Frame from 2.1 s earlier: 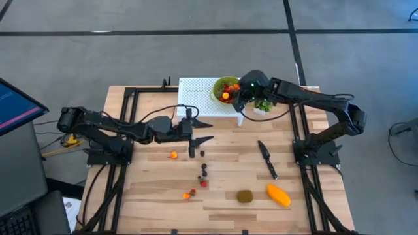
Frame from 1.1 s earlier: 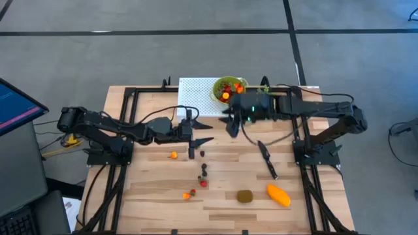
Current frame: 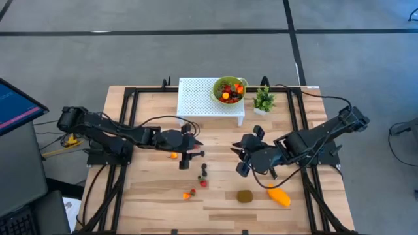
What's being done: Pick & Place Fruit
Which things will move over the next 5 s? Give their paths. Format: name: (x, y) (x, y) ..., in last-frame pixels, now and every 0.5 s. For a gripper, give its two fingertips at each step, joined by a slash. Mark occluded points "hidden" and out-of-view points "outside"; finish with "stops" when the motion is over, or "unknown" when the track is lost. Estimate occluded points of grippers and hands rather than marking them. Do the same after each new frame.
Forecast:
blackberry: (202, 153) (202, 153) (202, 153) (202, 153) (203, 153) (206, 148) (210, 141) (209, 138) (210, 137) (213, 137) (219, 135)
robot's left gripper: (203, 145)/(203, 153) (202, 149)/(201, 156) (203, 150)/(201, 156) (205, 153)/(202, 159) (204, 154)/(202, 158) (209, 150)/(208, 155) (207, 129)/(207, 135) (207, 133)/(207, 136) (210, 136)/(211, 139) (214, 136)/(216, 139) (219, 132)/(220, 136)
robot's right gripper: (231, 148)/(233, 144) (230, 143)/(232, 140) (230, 142)/(232, 139) (230, 142)/(232, 139) (230, 142)/(232, 139) (230, 142)/(232, 139) (225, 142)/(227, 139) (215, 143)/(218, 137) (213, 147)/(216, 135) (211, 140)/(215, 128) (212, 140)/(215, 130)

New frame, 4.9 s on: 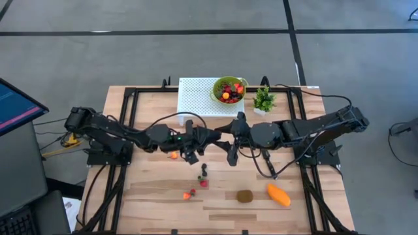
blackberry: (219, 135) (219, 135) (219, 135) hidden hidden hidden hidden hidden hidden hidden (234, 94)
robot's left gripper: (220, 133)/(221, 136) (219, 133)/(220, 136) (219, 132)/(220, 136) (216, 121)/(218, 128) (202, 102)/(207, 111) (201, 102)/(207, 111) (199, 100)/(205, 108) (198, 100)/(204, 107) (197, 100)/(203, 107) (195, 110)/(201, 118) (198, 142)/(202, 152)
robot's right gripper: (212, 141)/(215, 130) (213, 138)/(214, 133) (212, 138)/(214, 133) (212, 133)/(214, 128) (222, 94)/(225, 91) (232, 89)/(235, 86) (227, 97)/(230, 94) (227, 95)/(230, 92) (226, 93)/(233, 86) (217, 127)/(220, 119) (225, 159)/(226, 154)

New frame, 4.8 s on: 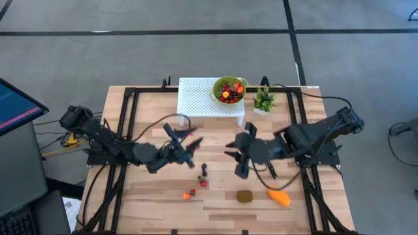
small yellow-orange fruit: hidden hidden hidden hidden (174, 155) (174, 155) (175, 155) (178, 152) (189, 142) (201, 129) (215, 116)
robot's left gripper: (197, 128)/(202, 137) (198, 156)/(200, 167) (194, 157)/(196, 167) (179, 158)/(182, 166) (174, 151)/(177, 159) (168, 152)/(171, 159) (171, 158)/(171, 158) (175, 158)/(175, 158) (191, 148)/(191, 148) (208, 140)/(208, 140) (216, 122)/(216, 122)
robot's right gripper: (224, 150)/(226, 145) (226, 164)/(227, 159) (222, 157)/(224, 150) (222, 156)/(224, 148) (221, 157)/(224, 149) (220, 157)/(223, 149) (219, 156)/(221, 147) (219, 156)/(221, 147) (217, 152)/(219, 145) (224, 149)/(226, 143) (235, 146)/(238, 141)

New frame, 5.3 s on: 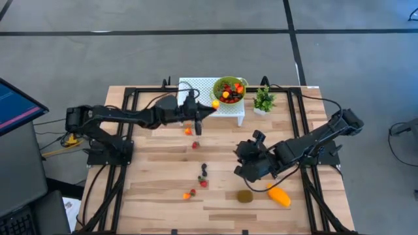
small yellow-orange fruit: (216, 104) (214, 86) (219, 92) (222, 96) (224, 99) stops
robot's left gripper: (216, 109)/(216, 109) (214, 91)/(214, 91) (218, 97)/(218, 97) (218, 95)/(219, 97) (216, 98)/(218, 107) (211, 128)/(211, 140) (200, 138)/(200, 147) (197, 144)/(197, 152) (199, 141)/(199, 148) (200, 142)/(201, 148) (196, 135)/(197, 142)
robot's right gripper: (235, 150)/(237, 145) (226, 161)/(226, 155) (225, 156)/(226, 151) stops

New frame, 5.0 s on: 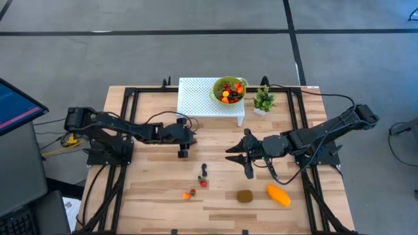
red strawberry: hidden hidden hidden (184, 151) (184, 150) (185, 149) (185, 149) (186, 149) (189, 145) (202, 128) (215, 110)
robot's left gripper: (196, 135)/(197, 142) (195, 141)/(194, 148) (196, 142)/(196, 149) (187, 142)/(187, 149) (185, 148)/(187, 154) (184, 143)/(187, 149) (183, 146)/(187, 151) (185, 146)/(189, 151) (186, 146)/(189, 150) (204, 141)/(206, 146) (219, 113)/(221, 118)

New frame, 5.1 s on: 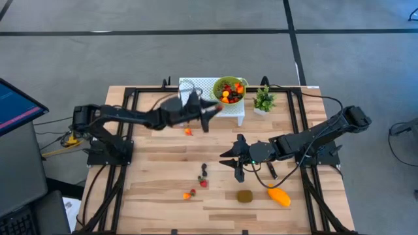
red strawberry: (218, 106) (216, 89) (219, 93) stops
robot's left gripper: (220, 104)/(222, 110) (214, 86)/(217, 91) (218, 89)/(220, 94) (217, 85)/(222, 95) (211, 109)/(212, 121) (231, 104)/(232, 113) (226, 129)/(226, 138) (197, 135)/(198, 142) (192, 132)/(192, 140) (191, 129)/(190, 138) (191, 129)/(190, 137)

